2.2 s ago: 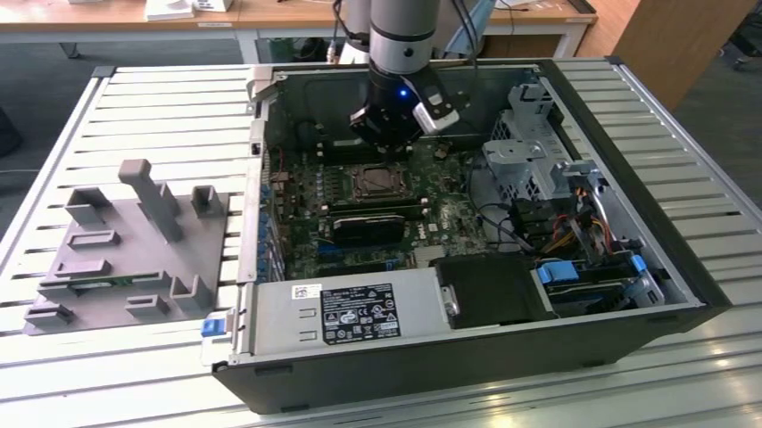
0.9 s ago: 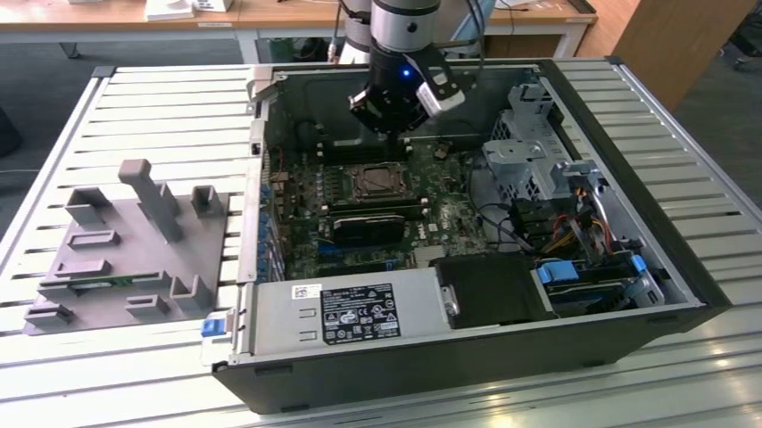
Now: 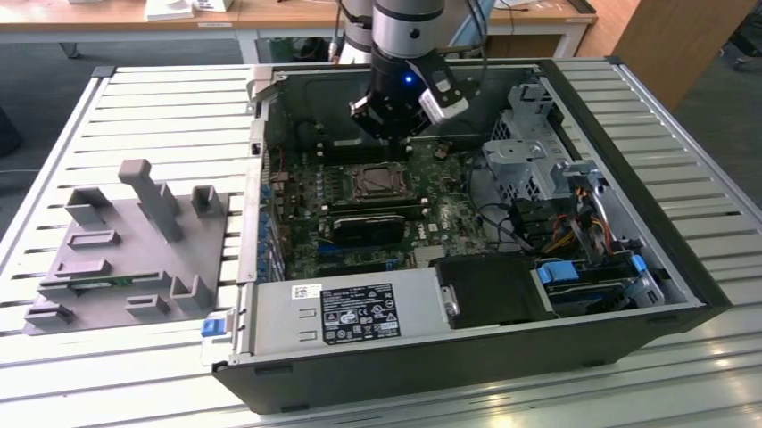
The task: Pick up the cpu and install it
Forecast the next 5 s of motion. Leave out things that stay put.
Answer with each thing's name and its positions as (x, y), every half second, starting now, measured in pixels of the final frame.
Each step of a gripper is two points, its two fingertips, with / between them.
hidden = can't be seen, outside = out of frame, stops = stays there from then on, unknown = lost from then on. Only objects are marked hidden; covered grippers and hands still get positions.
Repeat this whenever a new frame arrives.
gripper: (393, 167)/(392, 168) (395, 176)/(394, 176) (392, 179)/(392, 179) (393, 182)/(392, 182) (394, 189)/(394, 189) (391, 193)/(391, 193) (385, 197)/(385, 197) (380, 199)/(380, 200) (379, 203)/(379, 203) stops

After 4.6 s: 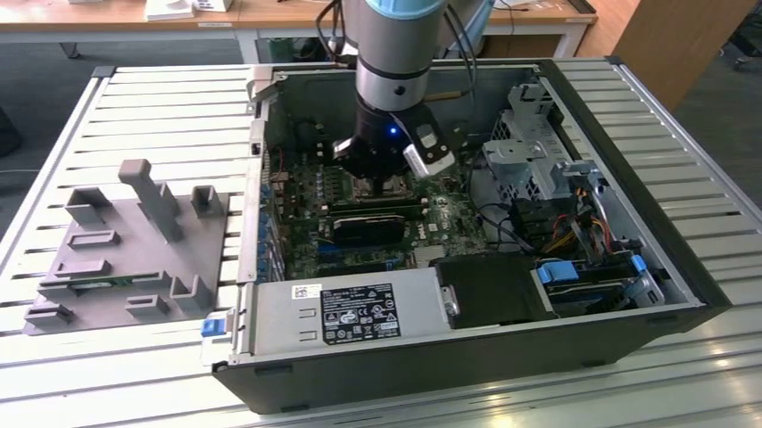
gripper: (378, 201)/(377, 201) (374, 203)/(373, 203) (372, 206)/(371, 206) (371, 207)/(371, 207) (372, 210)/(371, 210) (370, 209)/(369, 209) (365, 207)/(365, 208) (363, 208)/(363, 208) stops

